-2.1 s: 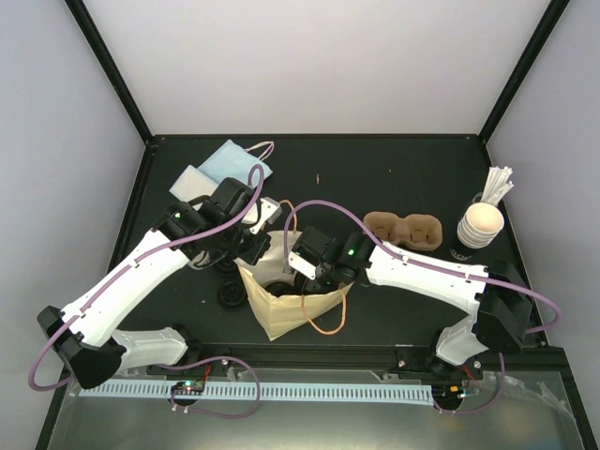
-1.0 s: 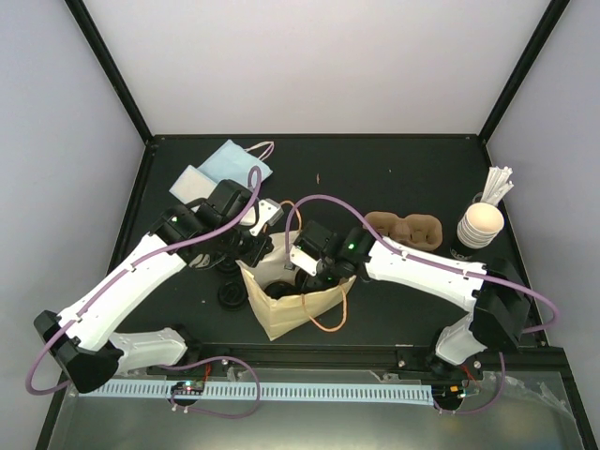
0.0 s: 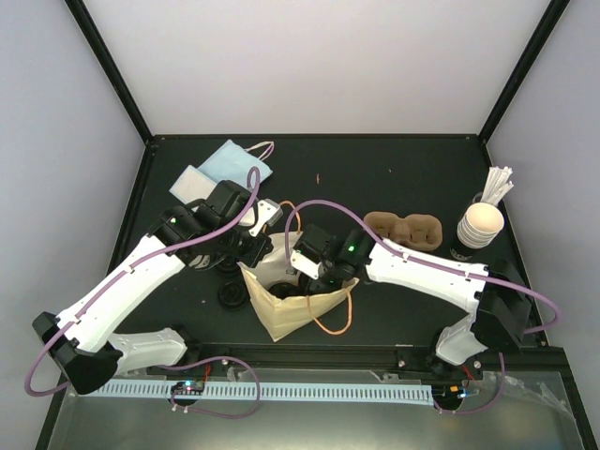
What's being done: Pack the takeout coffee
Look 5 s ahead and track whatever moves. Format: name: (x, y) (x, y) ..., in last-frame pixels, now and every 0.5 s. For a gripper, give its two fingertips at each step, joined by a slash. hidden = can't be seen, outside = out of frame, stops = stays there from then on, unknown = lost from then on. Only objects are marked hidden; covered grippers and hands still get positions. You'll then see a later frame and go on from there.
cream paper bag with orange handles: (296, 284) (299, 285) (300, 285) (301, 286) (306, 292) (307, 292) (304, 288) (303, 284) stops
coffee cup with black lid: (283, 295) (285, 296) (287, 296) (288, 296) hidden (296, 303) (291, 300) stops
coffee cup with black lid: (315, 283) (317, 285) (319, 287) (319, 287) hidden (331, 291) (326, 285) stops
robot's left gripper: (271, 248)/(271, 248) (271, 248)/(271, 249) (270, 249)/(271, 249) (270, 249)/(271, 250) (274, 251)/(274, 251) (277, 252)/(277, 252) (277, 252)/(278, 252) (278, 253)/(278, 253) (275, 250)/(280, 254) (258, 236)/(285, 256) (264, 234)/(287, 254)
robot's right gripper: (316, 295)/(324, 271) (320, 297)/(326, 272) (318, 298)/(323, 273) (319, 297)/(325, 272) (329, 305)/(336, 266) (317, 298)/(323, 257) (308, 285)/(318, 241) (313, 267)/(331, 221) (338, 221)/(377, 192) (348, 223)/(390, 202) (347, 233)/(386, 212)

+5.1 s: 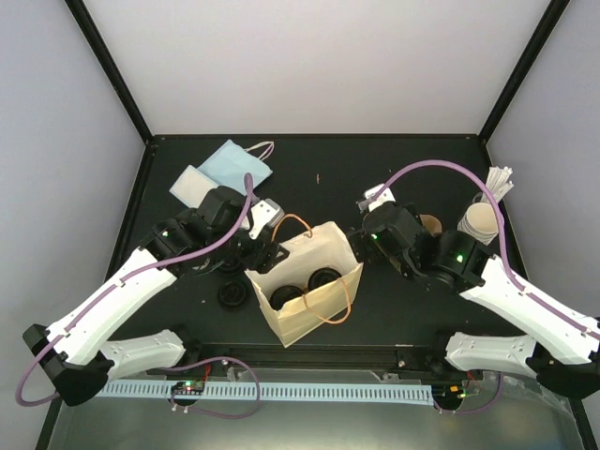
cream paper bag with orange handles: (304, 282) (303, 280) (301, 262) (304, 261) (313, 296) (308, 323) (305, 300) (310, 255) (302, 233) (297, 214) (296, 212)
coffee cup with black lid: (287, 298) (286, 297) (280, 279) (279, 274) (287, 292) (289, 319) (285, 297) (289, 271) (286, 252) (285, 234) (285, 233)
coffee cup with black lid: (324, 281) (323, 279) (316, 262) (315, 260) (325, 283) (327, 315) (323, 294) (322, 253) (315, 232) (310, 210) (309, 209)
robot's left gripper: (268, 236)/(288, 255) (280, 244)/(286, 250) (283, 234)/(283, 234) (290, 236)/(290, 236) (299, 271)/(299, 271) (311, 304)/(311, 304) (306, 272)/(306, 272) (299, 230)/(299, 230) (290, 197)/(290, 197) (279, 188)/(296, 194) (239, 190)/(271, 205)
robot's right gripper: (353, 230)/(393, 211) (363, 227)/(404, 211) (371, 221)/(413, 208) (371, 221)/(412, 208) (372, 225)/(412, 212) (371, 231)/(410, 218) (372, 231)/(411, 218) (379, 218)/(419, 209) (384, 207)/(424, 201) (387, 198)/(430, 197) (400, 198)/(436, 198)

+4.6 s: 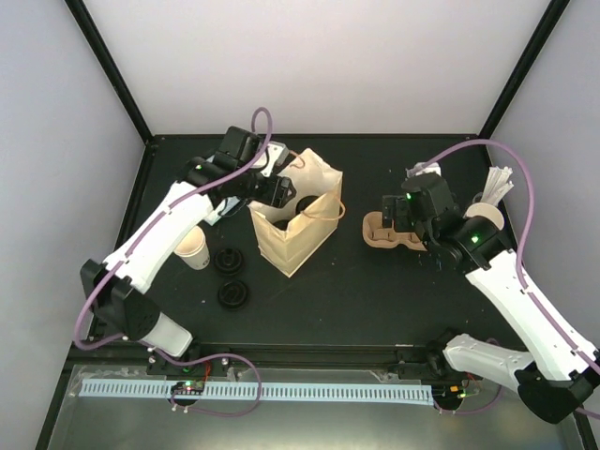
white wrapped straw: (489, 190) hidden hidden (487, 192) (487, 192) (487, 191) (488, 188) (496, 160) (426, 153) (369, 138) (322, 148)
white wrapped straw: (493, 190) hidden hidden (491, 193) (491, 193) (491, 192) (491, 188) (489, 165) (425, 168) (378, 157) (342, 164)
robot's left gripper: (273, 186)/(295, 194) (228, 196)/(261, 213) (220, 218)/(252, 236) stops
robot's right gripper: (388, 201)/(431, 199) (431, 192)/(459, 197) (495, 185)/(516, 196) (498, 180)/(517, 190) (503, 182)/(514, 188) (507, 184)/(508, 184) (528, 168)/(529, 168) (546, 139)/(546, 139) (470, 138)/(470, 138) (420, 117)/(420, 117) (360, 124)/(360, 124)

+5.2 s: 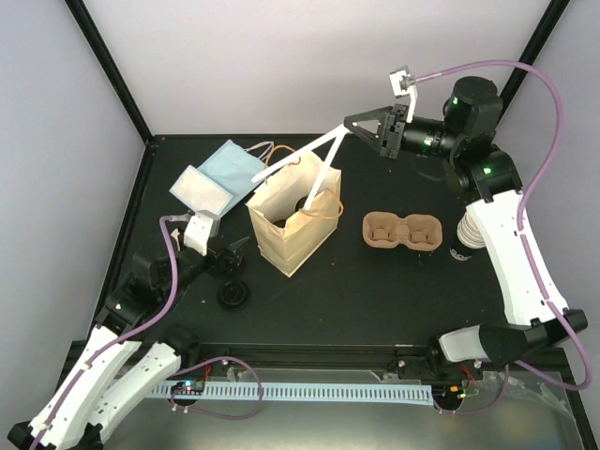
white wrapped straw: (300, 153) (292, 147) (305, 159) (304, 176) (302, 192) (300, 200) stops
white wrapped straw: (325, 168) (317, 157) (325, 167) (317, 180) (308, 192) (303, 197) stops
robot's left gripper: (217, 222)/(250, 240) (216, 222)/(249, 239) (215, 221)/(248, 239) (215, 221)/(248, 239) (215, 221)/(249, 239) (216, 221)/(249, 239) (219, 225)/(252, 243) (212, 226)/(246, 239) (199, 216)/(237, 221) (189, 209)/(226, 210) (182, 210)/(217, 210)
robot's right gripper: (346, 122)/(346, 122) (330, 115)/(330, 115) (341, 129)/(341, 129) (322, 143)/(323, 142) (319, 149)/(338, 127) (365, 158)/(400, 140) (371, 211)/(404, 202) (386, 222)/(417, 214) (405, 210)/(439, 207) (407, 207)/(442, 205) (407, 206)/(442, 205)

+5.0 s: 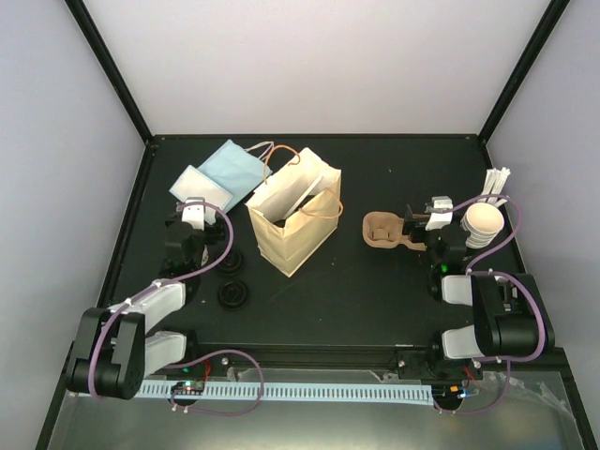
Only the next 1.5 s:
robot's left gripper: (182, 209)/(217, 209) (187, 198)/(221, 201) stops

